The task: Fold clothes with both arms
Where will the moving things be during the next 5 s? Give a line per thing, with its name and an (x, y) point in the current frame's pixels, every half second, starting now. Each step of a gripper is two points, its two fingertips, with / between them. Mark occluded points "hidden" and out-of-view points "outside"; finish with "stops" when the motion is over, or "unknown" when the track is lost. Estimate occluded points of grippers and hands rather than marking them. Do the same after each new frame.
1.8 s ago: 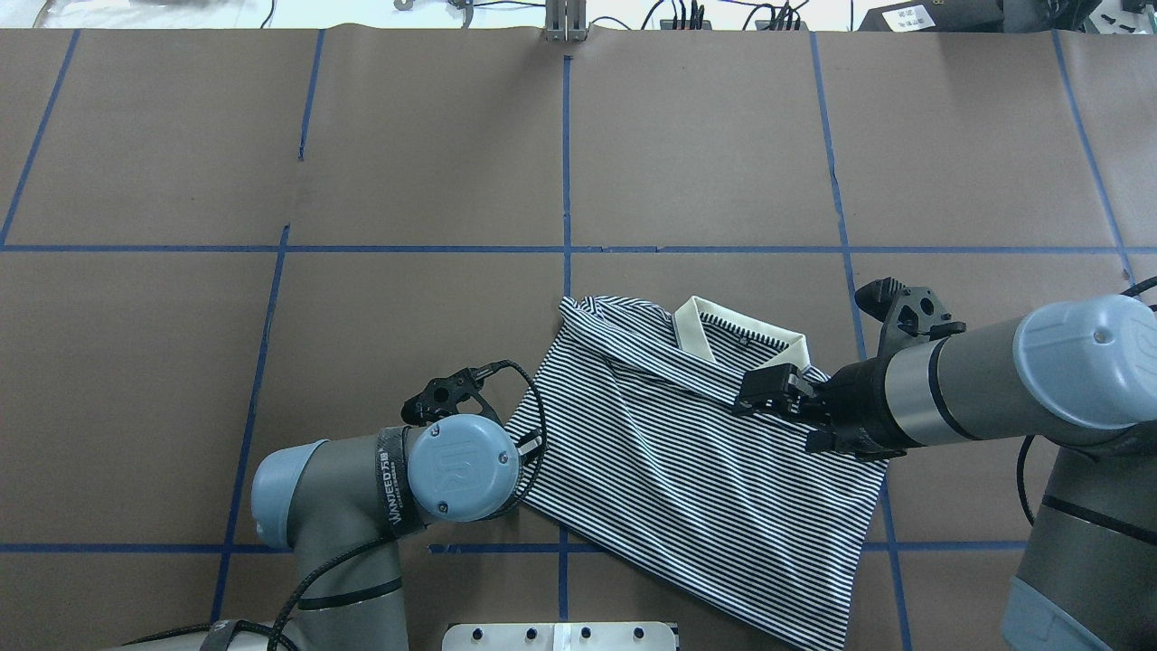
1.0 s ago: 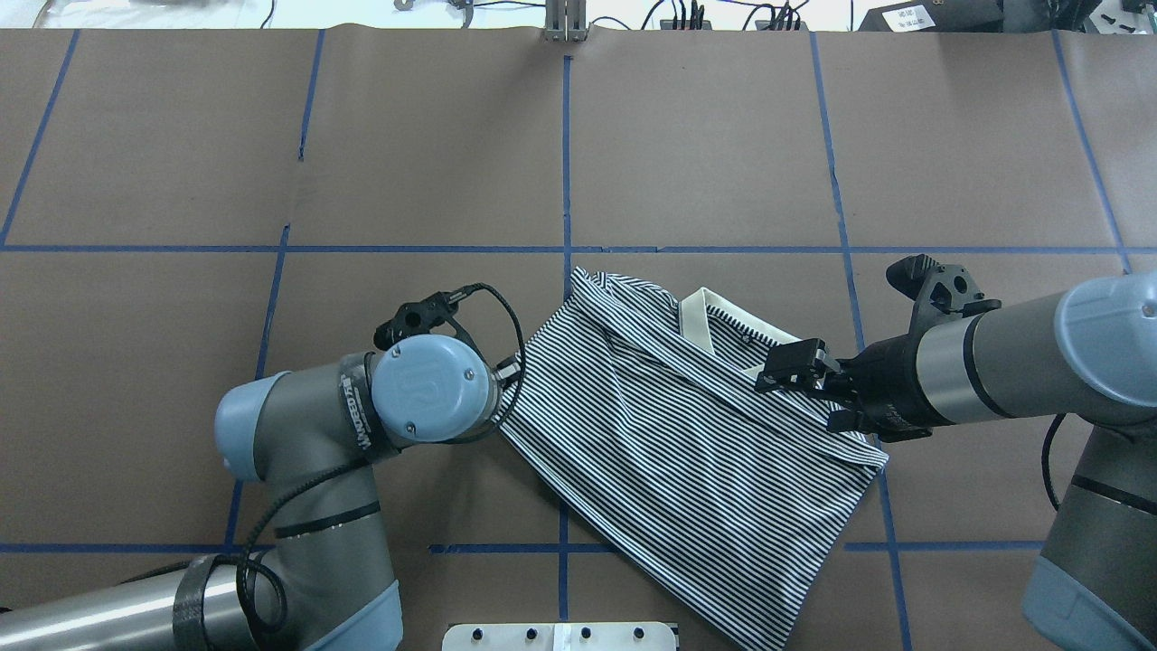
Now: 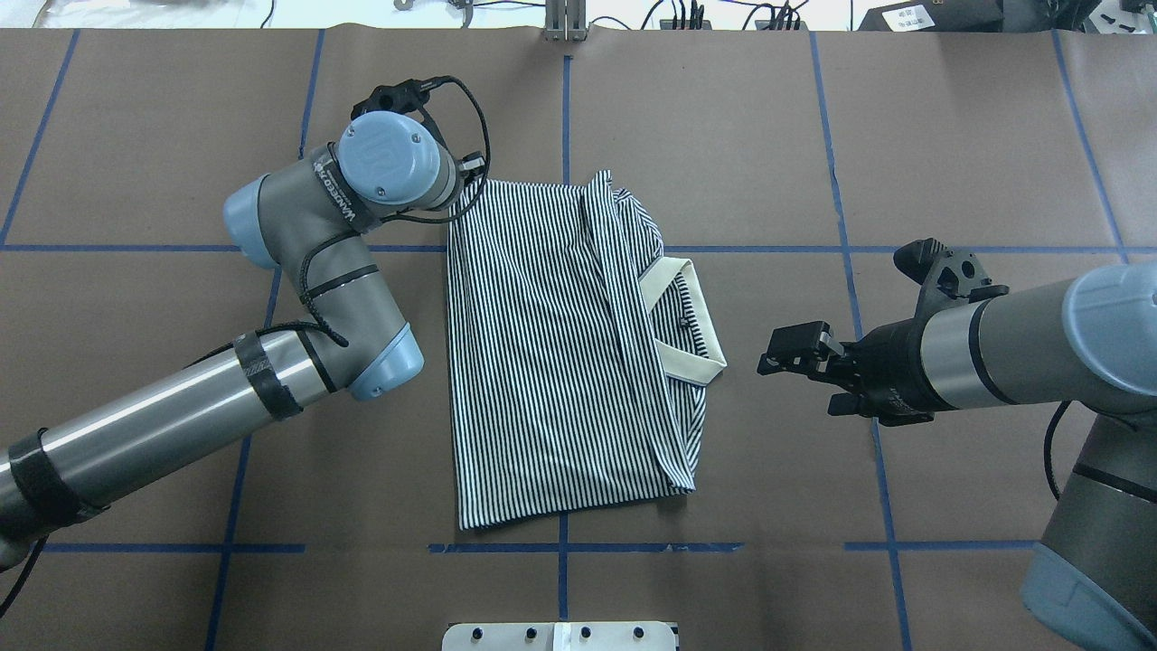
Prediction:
striped shirt with cream collar: (569, 349) (552, 322) (541, 304) stops
robot's left gripper: (453, 182)/(454, 181) (463, 138)/(464, 137) (415, 115)/(451, 104) (378, 142)/(438, 128) (356, 174)/(424, 159) (362, 209)/(429, 196) (364, 213)/(432, 200) (366, 212)/(433, 199) (368, 211)/(436, 198) stops
robot's right gripper: (762, 366)/(826, 403) (759, 360)/(823, 397) (754, 341)/(818, 375) (690, 320)/(761, 338) (602, 348)/(673, 353) (587, 405)/(656, 403) (592, 417)/(660, 410) (604, 430)/(671, 419) (619, 433)/(686, 420) (672, 425)/(739, 410) (684, 376)/(754, 357)

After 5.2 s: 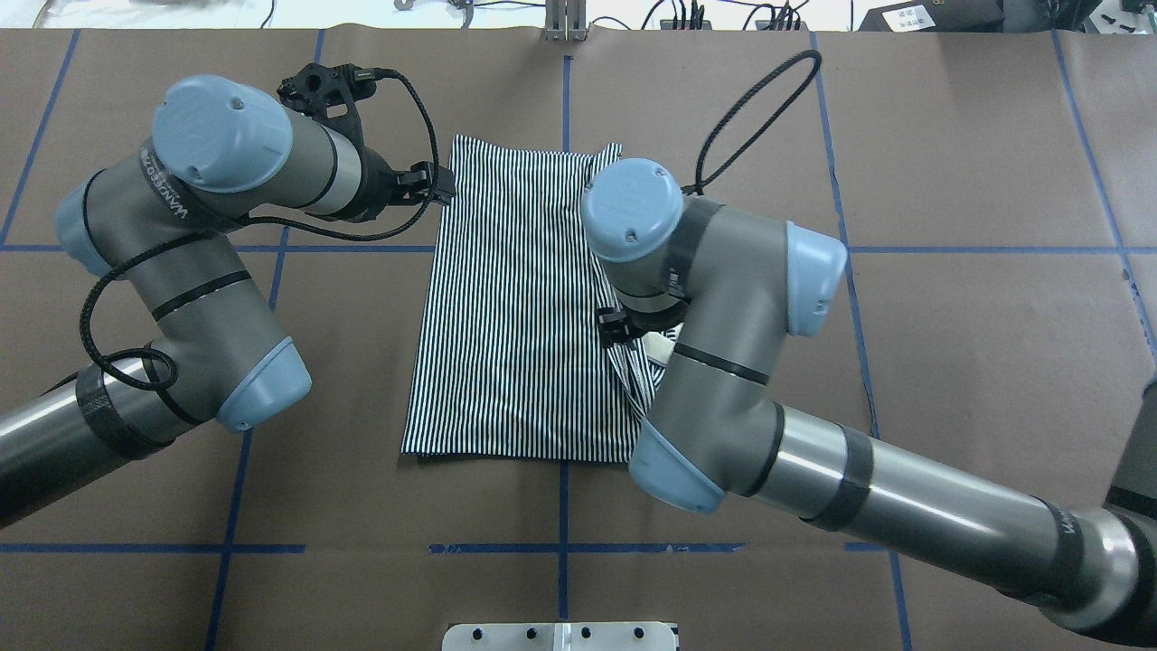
robot's right gripper: (641, 347)/(709, 327) (601, 359)/(665, 337) (610, 372)/(672, 350) (622, 360)/(683, 338) (686, 328)/(748, 304) (699, 281)/(764, 255) (612, 209)/(673, 189) (587, 224)/(646, 204) (601, 239)/(657, 217) (640, 212)/(696, 186) (694, 155)/(751, 126)

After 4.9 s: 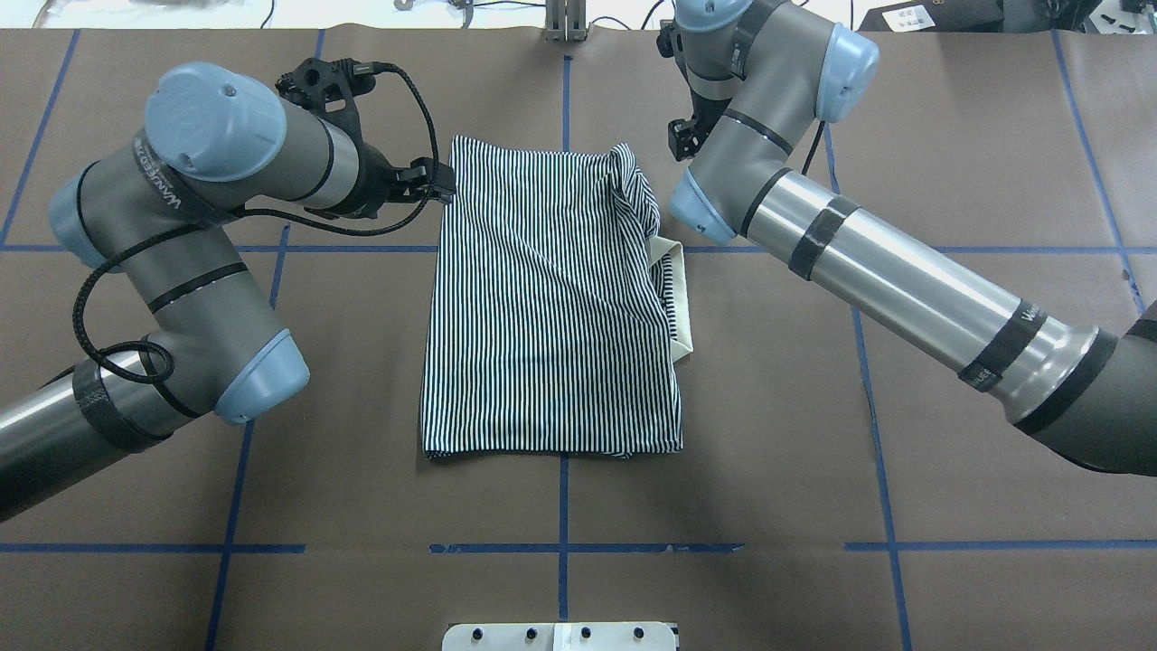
robot's left gripper: (378, 209)/(445, 196) (379, 208)/(446, 195) (369, 203)/(436, 189) (358, 194)/(425, 178) (360, 191)/(428, 175) (361, 189)/(428, 172) (368, 227)/(434, 203) (406, 387)/(467, 349) (416, 484)/(475, 441) (409, 459)/(467, 417) (411, 445)/(468, 404)
robot's right gripper: (696, 161)/(752, 132) (639, 150)/(700, 128) (597, 175)/(656, 153) (606, 185)/(662, 162) (640, 181)/(695, 156) (697, 143)/(753, 114) (669, 148)/(733, 134) (679, 224)/(749, 225) (678, 245)/(748, 249) stops

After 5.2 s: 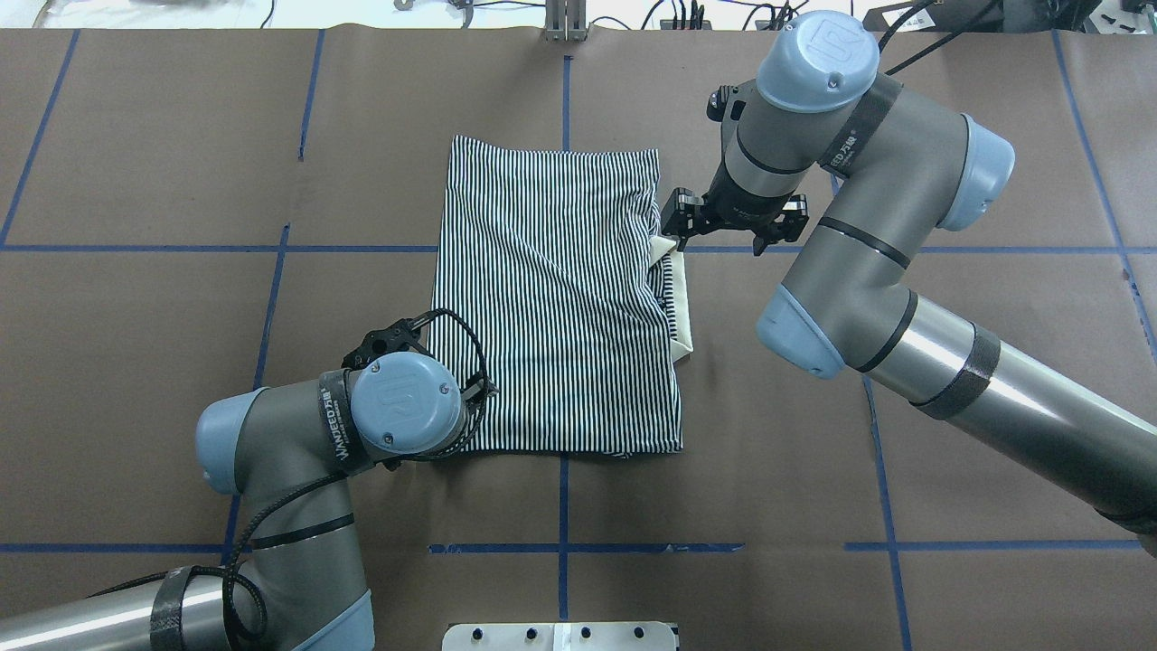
robot's left gripper: (416, 444)/(473, 403) (417, 439)/(469, 403) (418, 440)/(466, 406) (427, 436)/(457, 415) (442, 426)/(443, 425) stops
robot's right gripper: (681, 246)/(751, 249) (683, 246)/(753, 250) (683, 247)/(753, 250) (684, 247)/(754, 250) (685, 247)/(755, 251) (678, 249)/(749, 257) (640, 303)/(709, 327) (604, 381)/(663, 421) (606, 400)/(659, 444) (604, 401)/(655, 446) (601, 413)/(651, 458)

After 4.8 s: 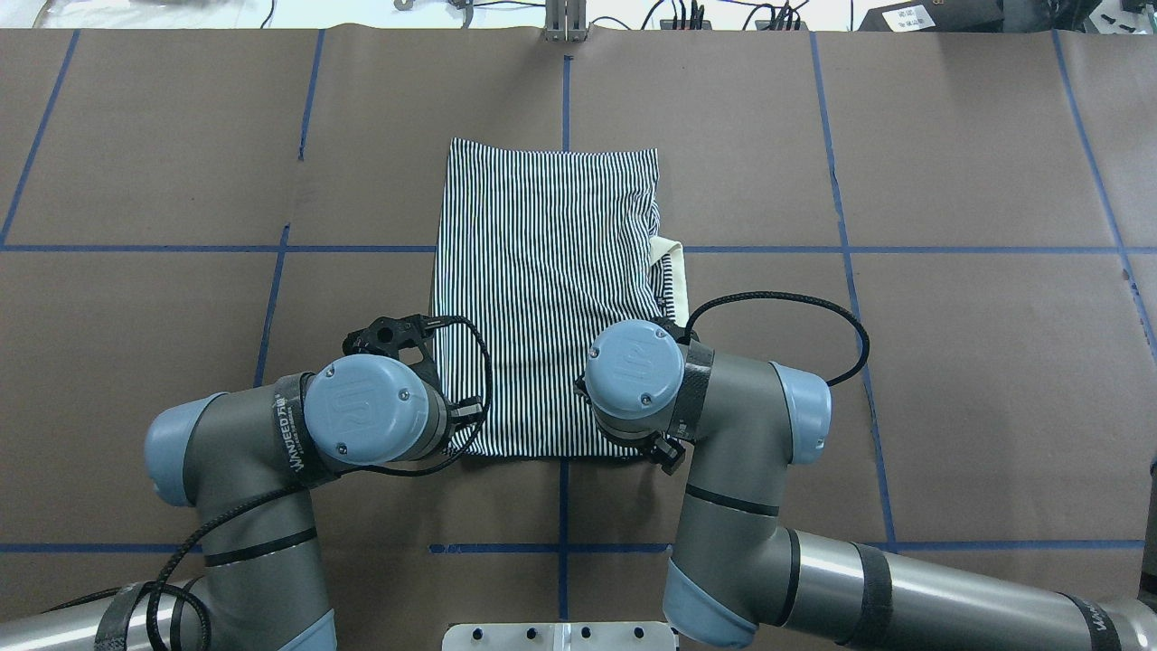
striped shirt with cream collar: (553, 304) (553, 304) (553, 304) (553, 304) (553, 304) (553, 304) (544, 346) (537, 376) (539, 354) (541, 337) (539, 319)
robot's left gripper: (440, 428)/(441, 427) (440, 427)/(441, 427) (441, 426)/(442, 426) (441, 426)/(443, 426) (441, 427)/(443, 426) (442, 427)/(443, 427) (463, 495)/(465, 494) (464, 532)/(466, 532) (438, 426)/(440, 426) (430, 387)/(431, 386) (420, 303)/(421, 302)
robot's right gripper: (602, 408)/(653, 453) (602, 415)/(653, 460) (609, 422)/(647, 455) (605, 422)/(639, 453) (610, 430)/(619, 437) (611, 424)/(615, 427) (614, 460)/(618, 463) (617, 485)/(621, 488) (621, 419)/(625, 421) (601, 368)/(605, 371) (586, 287)/(590, 290)

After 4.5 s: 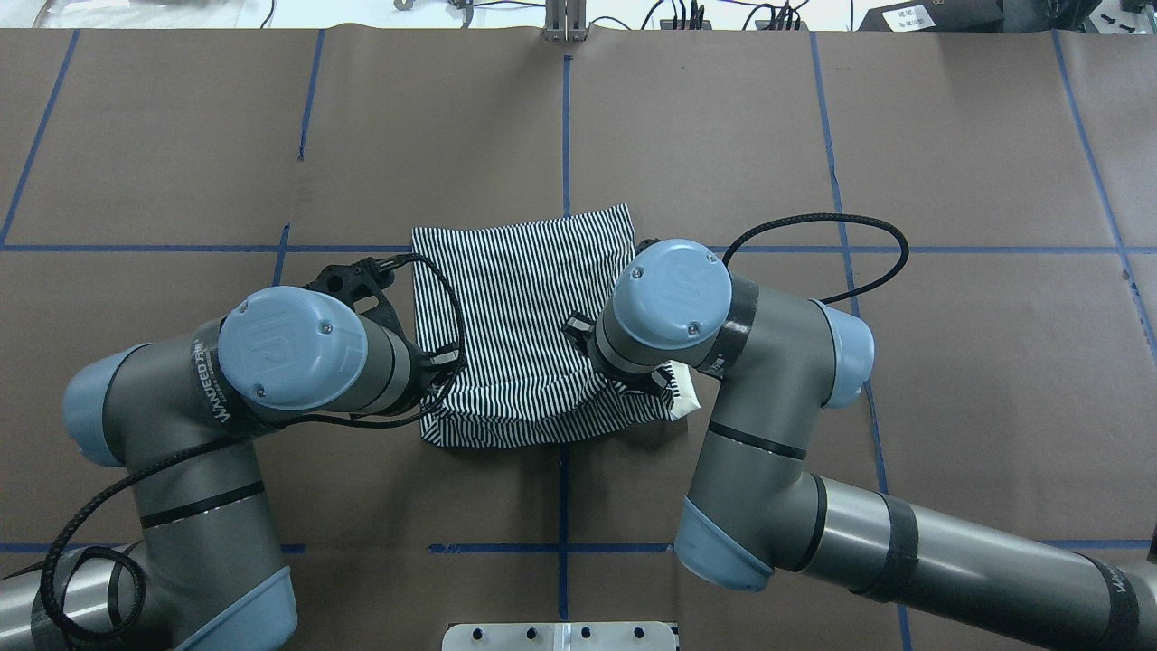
striped shirt with cream collar: (541, 336) (539, 318) (537, 300) stops
robot's left gripper: (430, 386)/(431, 385) (419, 299)/(421, 299) (353, 188)/(380, 177) (325, 182)/(389, 159) (265, 127)/(334, 112) outside/(77, 76) outside outside outside outside outside
robot's right gripper: (600, 366)/(605, 369) (585, 285)/(589, 287) (574, 156)/(601, 175) (599, 104)/(654, 136) (747, 58)/(815, 71) (1054, 92)/(1129, 84) outside outside outside outside outside

